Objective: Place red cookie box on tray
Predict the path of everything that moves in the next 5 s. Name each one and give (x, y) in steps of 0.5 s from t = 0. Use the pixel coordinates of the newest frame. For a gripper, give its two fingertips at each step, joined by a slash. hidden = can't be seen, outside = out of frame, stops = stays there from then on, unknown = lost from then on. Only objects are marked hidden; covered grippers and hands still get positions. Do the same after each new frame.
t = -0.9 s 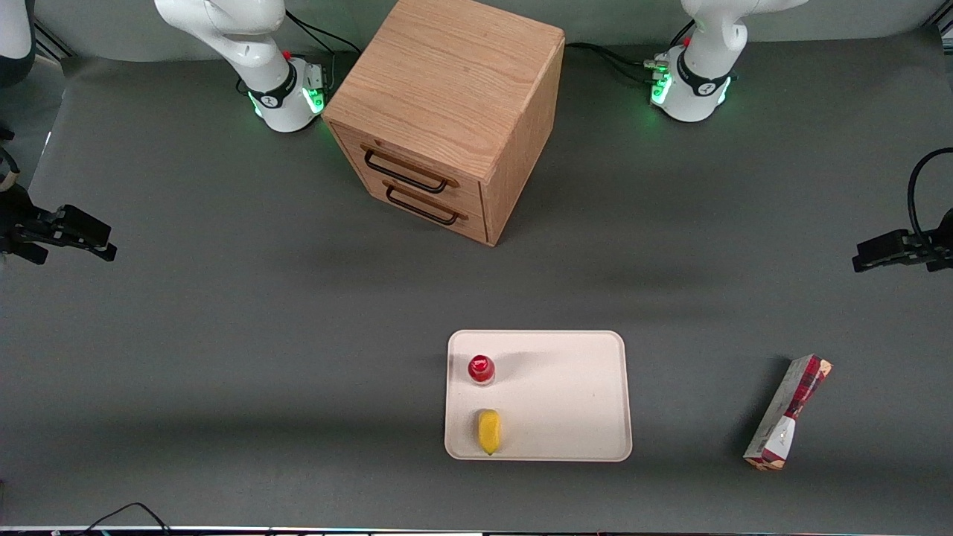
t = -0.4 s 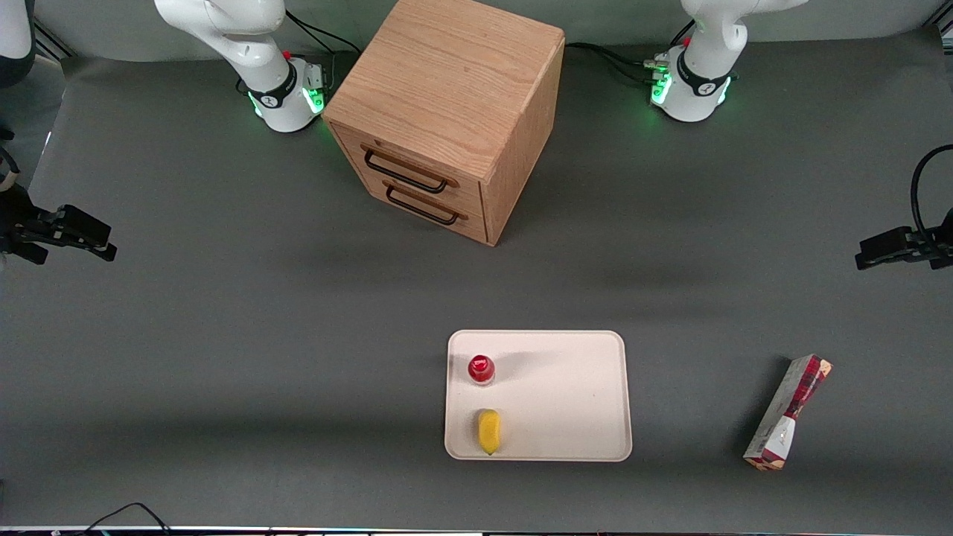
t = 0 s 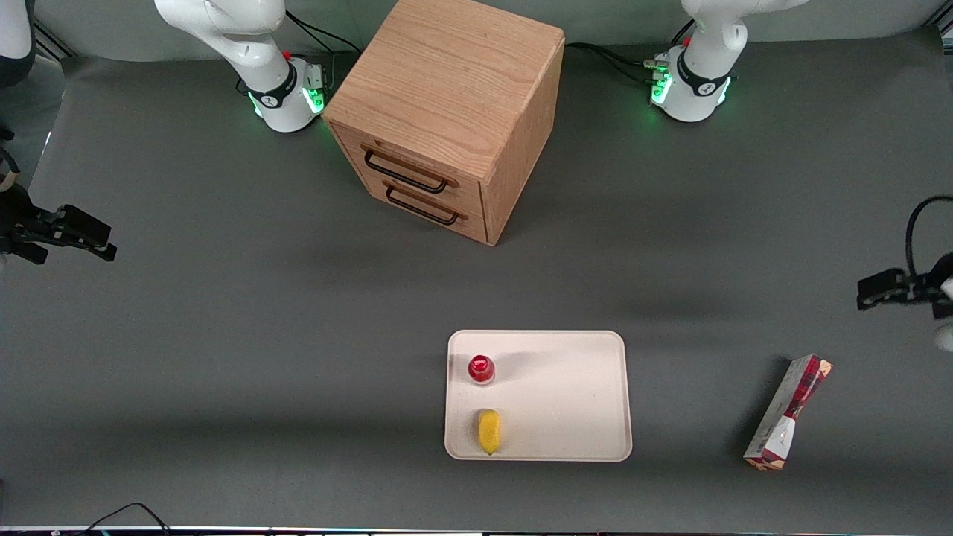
red cookie box: (788, 412) (788, 412) (788, 412) (788, 412) (788, 406) (766, 386) (704, 357) (658, 367) (611, 376) (608, 383) (608, 384)
gripper: (861, 304)/(931, 312) (793, 365)/(848, 383) (759, 396)/(806, 419) (762, 410)/(790, 425) (776, 416)/(780, 418) (786, 389)/(789, 390) (678, 367)/(681, 366) (606, 381)/(608, 381) (606, 388)/(609, 388) (602, 392)/(618, 390) (623, 386)/(670, 381)

